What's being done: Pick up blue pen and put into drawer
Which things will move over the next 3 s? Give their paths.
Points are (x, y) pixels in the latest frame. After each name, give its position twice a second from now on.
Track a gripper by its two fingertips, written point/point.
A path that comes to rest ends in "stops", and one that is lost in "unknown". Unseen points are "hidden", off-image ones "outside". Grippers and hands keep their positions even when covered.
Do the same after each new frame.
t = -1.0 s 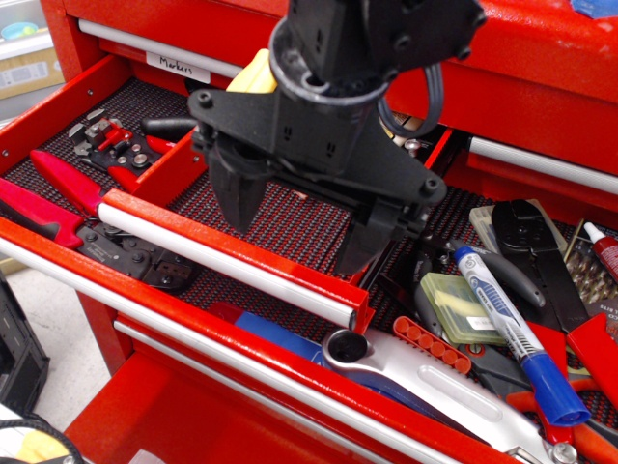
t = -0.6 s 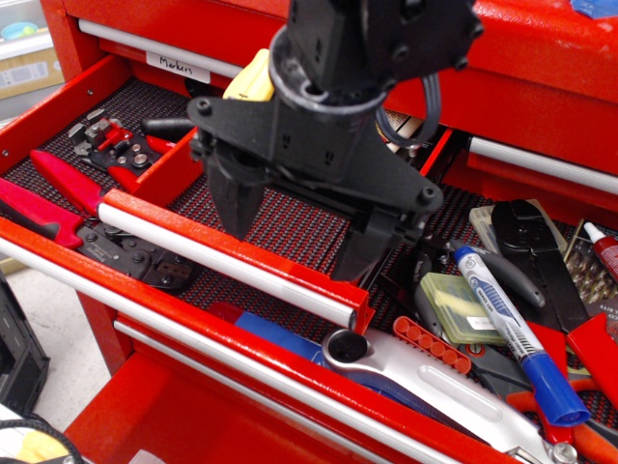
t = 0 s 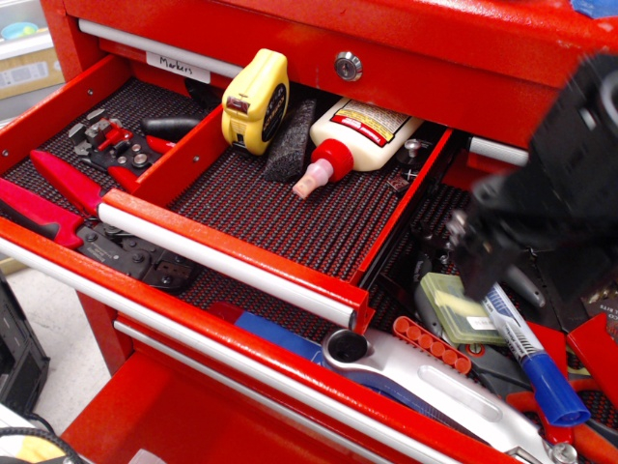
blue and white marker pen: (517, 335) (517, 335) (517, 335) (523, 344) (543, 326) (472, 238) (351, 162)
black robot gripper: (474, 299)/(569, 303) (474, 331)/(562, 328) (473, 362)/(554, 354) (500, 372)/(558, 361) (533, 351)/(580, 341) (452, 254)/(503, 250) (324, 165)/(372, 170)

